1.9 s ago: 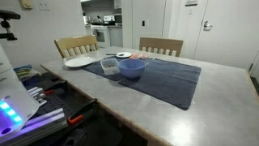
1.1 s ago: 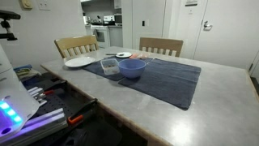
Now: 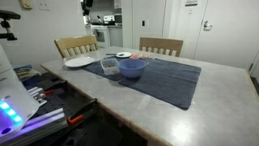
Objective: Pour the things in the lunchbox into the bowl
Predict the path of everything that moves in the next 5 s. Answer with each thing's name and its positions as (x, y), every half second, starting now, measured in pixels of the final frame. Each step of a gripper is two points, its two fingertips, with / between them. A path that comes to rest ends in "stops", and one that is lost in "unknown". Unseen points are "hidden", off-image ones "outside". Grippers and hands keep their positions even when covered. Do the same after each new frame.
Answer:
gripper: (87, 14)/(85, 10) (95, 26)/(94, 22) (102, 37)/(102, 32) (100, 43)/(100, 38) (100, 44)/(100, 39) (102, 49)/(101, 47) (108, 55)/(107, 54) (110, 56)/(109, 53) (110, 60)/(108, 56) (112, 61)/(110, 57) (113, 61)/(111, 57)

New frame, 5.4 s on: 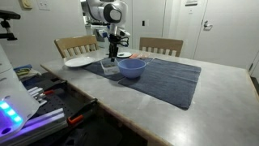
clear plastic lunchbox: (110, 67) (110, 66) (110, 66) (109, 66) (108, 65) (108, 61) (105, 54) (102, 47) (102, 46) (110, 48) (111, 46)
brown snack pieces: (110, 66) (110, 66) (110, 65) (108, 65) (107, 64) (106, 60) (102, 53) (98, 48) (98, 47) (105, 50) (114, 54)
gripper: (113, 62)/(110, 58) (112, 62)/(110, 59) (110, 62)/(110, 61) (109, 61)/(109, 61) (108, 60)/(107, 60) (106, 57)/(106, 57) (103, 50)/(103, 50) (100, 42)/(99, 42) (100, 42)/(99, 42) (106, 43)/(105, 42) (104, 36)/(103, 35)

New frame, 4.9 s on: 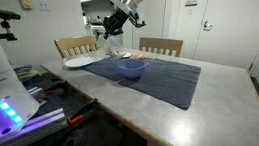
clear plastic lunchbox: (111, 47) (111, 43) (115, 44) (115, 44) (116, 44) (118, 45) (120, 45) (122, 45) (123, 41) stops
brown snack pieces: (113, 54) (115, 52) (120, 53) (120, 53) (121, 53) (123, 53) (124, 52) (125, 52) stops
gripper: (106, 39)/(105, 38) (105, 33)/(104, 32) (109, 34)/(108, 33) (109, 33)/(108, 32) (110, 33)/(109, 32) (111, 34)/(110, 32) (111, 35)/(110, 34) (115, 34)/(114, 32) (119, 30)/(118, 28) (121, 27)/(120, 26) (122, 31)/(121, 29)

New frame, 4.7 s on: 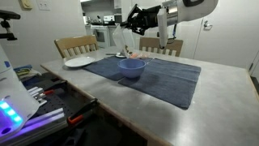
clear plastic lunchbox: (123, 41) (124, 43) (125, 43) (127, 44) (128, 44) (128, 44) (127, 45) (127, 45) (129, 44) stops
gripper: (121, 28)/(121, 27) (122, 32)/(122, 31) (124, 33)/(123, 32) (126, 33)/(125, 32) (127, 33)/(127, 32) (128, 34)/(127, 33) (128, 35)/(128, 33) (127, 37)/(127, 36) (130, 37)/(129, 36) stops

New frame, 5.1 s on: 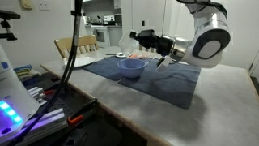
clear plastic lunchbox: (129, 43) (129, 43) (129, 42) (129, 37) (130, 32) (125, 31) (120, 33) (116, 35) (114, 38) (116, 45) (117, 51)
gripper: (130, 37)/(130, 36) (130, 36)/(130, 36) (130, 36)/(130, 35) (131, 33)/(131, 32) (131, 23)/(130, 22) (126, 19)/(125, 17) (118, 21)/(118, 20) (112, 25)/(111, 24) (111, 31)/(110, 30) (114, 39)/(113, 38) (116, 47)/(115, 47)

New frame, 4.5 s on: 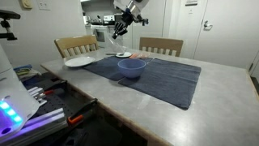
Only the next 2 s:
clear plastic lunchbox: (117, 45) (117, 51) (117, 57) (117, 61) (117, 62)
gripper: (114, 39)/(113, 39) (116, 47)/(115, 47) (117, 53)/(116, 53) (116, 56)/(114, 54) (116, 53)/(112, 50)

